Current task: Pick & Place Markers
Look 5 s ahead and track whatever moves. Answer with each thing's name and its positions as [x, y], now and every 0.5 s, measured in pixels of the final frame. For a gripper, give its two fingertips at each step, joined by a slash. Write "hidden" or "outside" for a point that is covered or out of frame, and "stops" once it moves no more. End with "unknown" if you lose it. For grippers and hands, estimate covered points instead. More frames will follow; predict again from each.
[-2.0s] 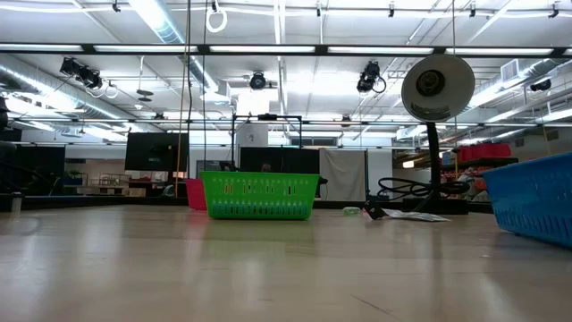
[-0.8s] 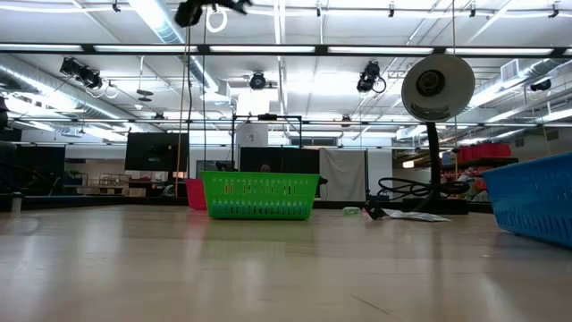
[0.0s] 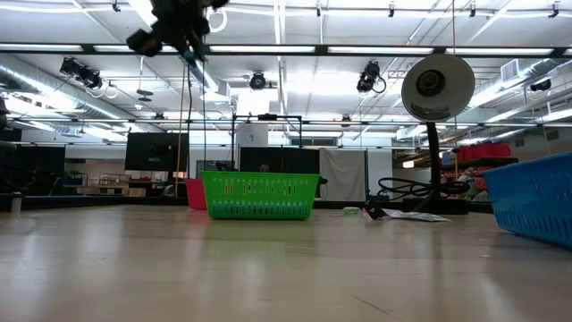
blue marker: [189, 58] [200, 116] [204, 143] [209, 169] hidden hidden hidden hidden hidden hidden hidden
robot's left gripper: [196, 62]/[201, 59] [200, 121]/[205, 119] [203, 147]/[208, 146] [208, 174]/[212, 173] [217, 196]/[221, 195] [209, 200]/[226, 196] [212, 184]/[232, 178] [221, 125]/[237, 115] [242, 65]/[249, 48] outside outside

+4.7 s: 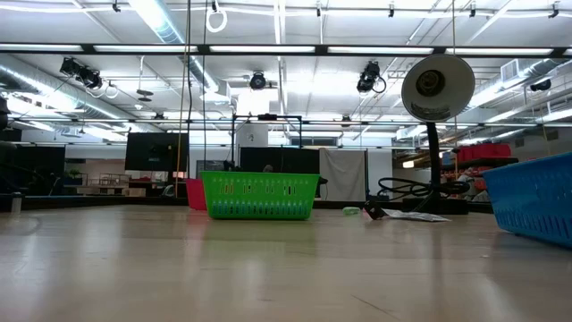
robot's right gripper: outside outside outside [316, 46]/[340, 54] [306, 105]/[333, 108] [308, 137]/[338, 136] [314, 176]/[347, 173] [322, 202]/[355, 198] [327, 189]/[358, 186] [335, 185]/[366, 189] [336, 194]/[366, 198]

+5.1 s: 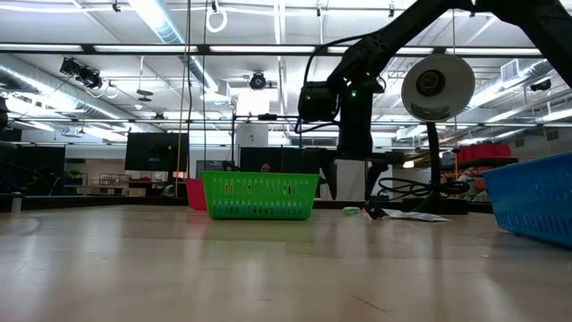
light green marker: [351, 211] [351, 211] [353, 211] [359, 199] [365, 170] [351, 110] [333, 89] hidden hidden hidden hidden
robot's right gripper: [337, 198]/[367, 202] [334, 211]/[365, 215] [343, 215]/[369, 217] [361, 216]/[365, 216] [362, 176]/[365, 176] [351, 115]/[353, 116] [337, 93]/[338, 95] [297, 10]/[298, 12] outside outside outside

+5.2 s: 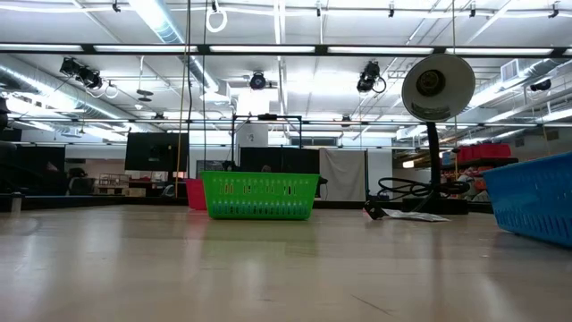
light green marker: hidden hidden hidden hidden [184, 35] [180, 68] [201, 117] [219, 138] [216, 156] [214, 167] hidden
robot's left gripper: outside outside outside outside [201, 41]/[204, 38] [189, 75]/[193, 73] [205, 127]/[208, 125] [227, 138]/[230, 136] [215, 150]/[219, 149] [222, 183]/[226, 182] [219, 202]/[228, 200]

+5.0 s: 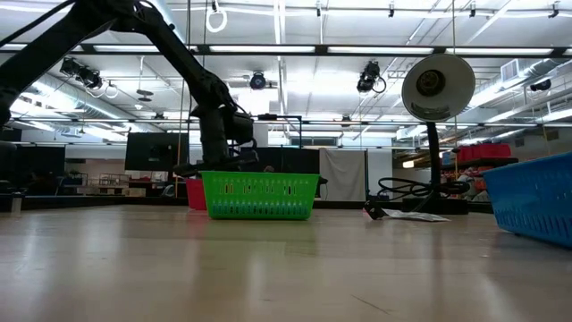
robot's left gripper: [219, 202]/[228, 200] [217, 201]/[239, 195] [223, 161]/[240, 152] [239, 109]/[245, 95] [277, 17]/outside outside outside outside outside outside outside
robot's right gripper: outside outside outside outside outside outside outside/[308, 18] [292, 64]/[311, 74] [316, 118]/[338, 121] [319, 161]/[340, 161] [334, 178]/[355, 177]

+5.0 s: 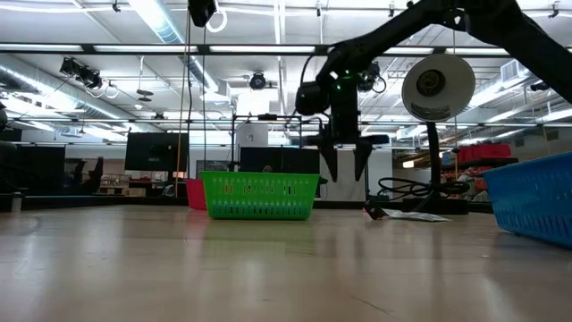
pink marker: [366, 213] [366, 213] [366, 214] [345, 157] [325, 100] [304, 46] hidden hidden hidden hidden hidden
robot's right gripper: [334, 178]/[355, 177] [358, 211]/[380, 209] [359, 211]/[375, 212] [363, 202]/[367, 202] [334, 125]/[336, 126] [296, 31]/[297, 33] outside outside outside outside outside

